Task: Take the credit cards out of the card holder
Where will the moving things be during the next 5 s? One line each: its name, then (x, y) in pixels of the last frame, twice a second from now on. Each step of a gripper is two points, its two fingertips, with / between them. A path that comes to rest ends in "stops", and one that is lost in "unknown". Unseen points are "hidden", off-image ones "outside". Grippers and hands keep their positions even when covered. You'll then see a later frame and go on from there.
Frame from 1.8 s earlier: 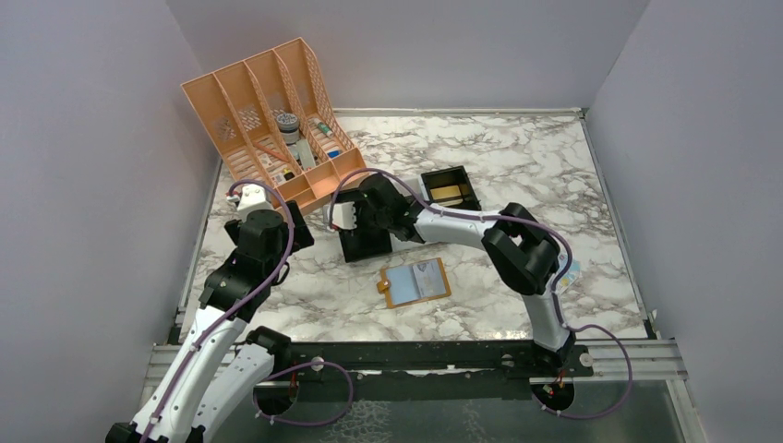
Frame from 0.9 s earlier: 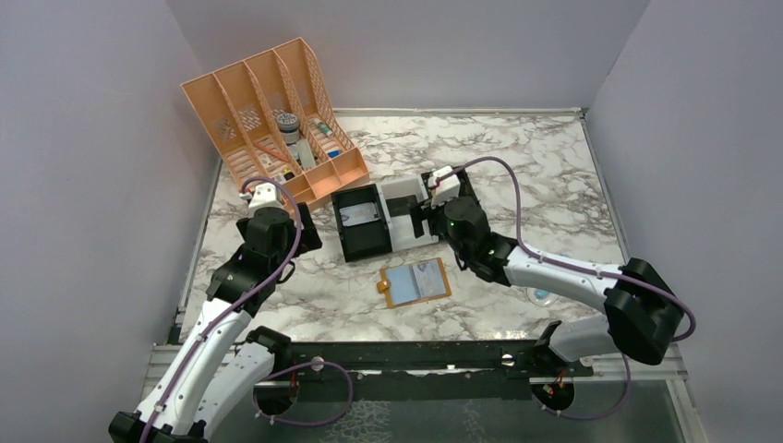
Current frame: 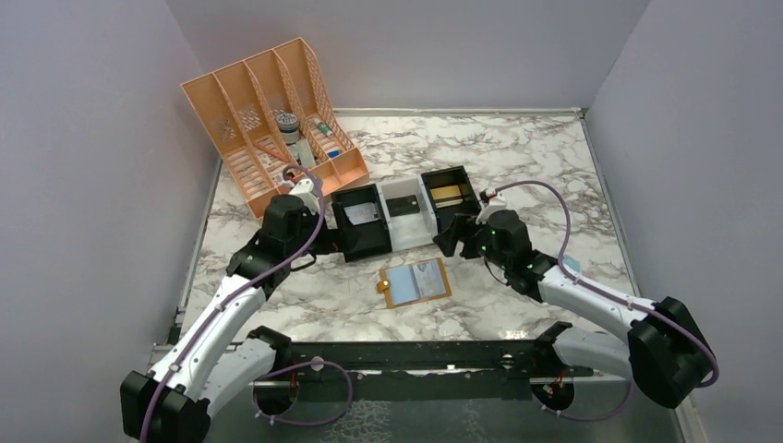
robot's left gripper: (333, 235)/(362, 233) (374, 248)/(401, 253) (385, 243)/(411, 248) (383, 247)/(410, 251) (400, 262)/(419, 265) (421, 282)/(432, 284) (416, 281)/(426, 282) (417, 283)/(424, 283) (420, 285)/(422, 285) stops
robot's right gripper: (436, 237)/(458, 236) (425, 241)/(442, 236) (426, 257)/(441, 255) (428, 258)/(441, 258) (433, 271)/(440, 272) (437, 268)/(445, 269) (430, 277)/(437, 279) stops

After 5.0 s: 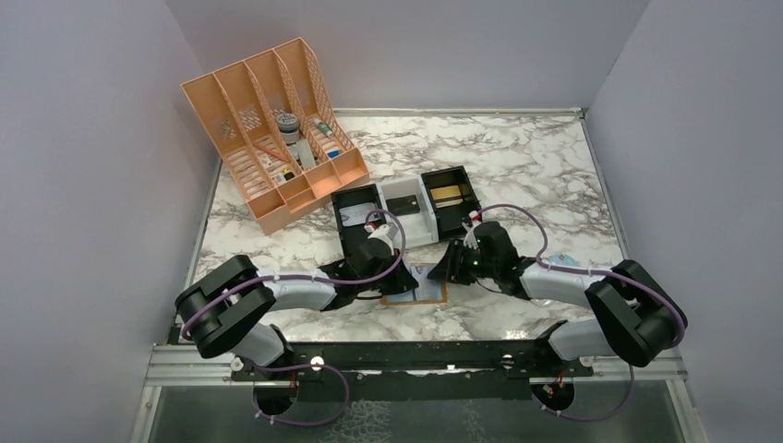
silver credit card: (423, 281) (422, 282) (420, 282) (417, 280) (414, 278) (401, 262) (390, 246) stops
robot's left gripper: (417, 284)/(418, 284) (415, 286)/(416, 286) (414, 286)/(418, 286) (418, 286)/(420, 286) (415, 281)/(415, 281) (405, 271)/(405, 271) (383, 246)/(383, 246) (387, 245)/(387, 245) stops
robot's right gripper: (430, 276)/(437, 277) (428, 275)/(437, 275) (426, 277)/(435, 278) (425, 276)/(433, 277) (428, 274)/(435, 274) (436, 256)/(445, 255) (422, 250)/(431, 246) (405, 253)/(408, 248) (402, 252)/(402, 248) stops

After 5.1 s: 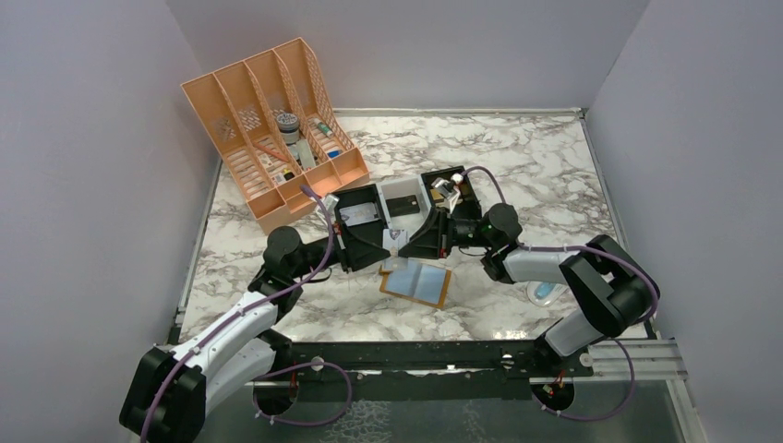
silver credit card: (394, 248) (394, 250) (394, 250) (398, 244) (383, 234) (368, 225) (354, 215) (354, 218) (355, 219) (355, 219) hidden
robot's left gripper: (389, 250)/(389, 250) (389, 251)/(389, 251) (389, 251)/(389, 251) (379, 249)/(391, 250) (328, 223)/(360, 221) (277, 226)/(313, 218) (266, 227)/(302, 217) stops
robot's right gripper: (398, 253)/(398, 252) (395, 251)/(395, 251) (397, 251)/(397, 251) (400, 247)/(400, 247) (406, 235)/(406, 235) (395, 220)/(395, 220) (362, 215)/(362, 215) (357, 207)/(357, 207) (358, 205)/(358, 205) (355, 211)/(357, 205) (355, 217)/(358, 205)

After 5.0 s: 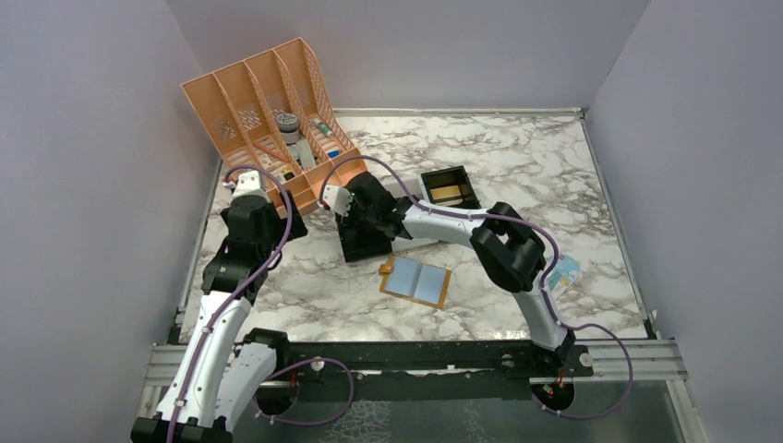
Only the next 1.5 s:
robot's left gripper: (261, 226)/(298, 215) (262, 226)/(299, 215) (254, 227)/(290, 213) (241, 228)/(277, 210)
robot's right gripper: (355, 217)/(358, 205) (351, 219)/(356, 206) (389, 175)/(416, 151) (448, 174)/(482, 166)

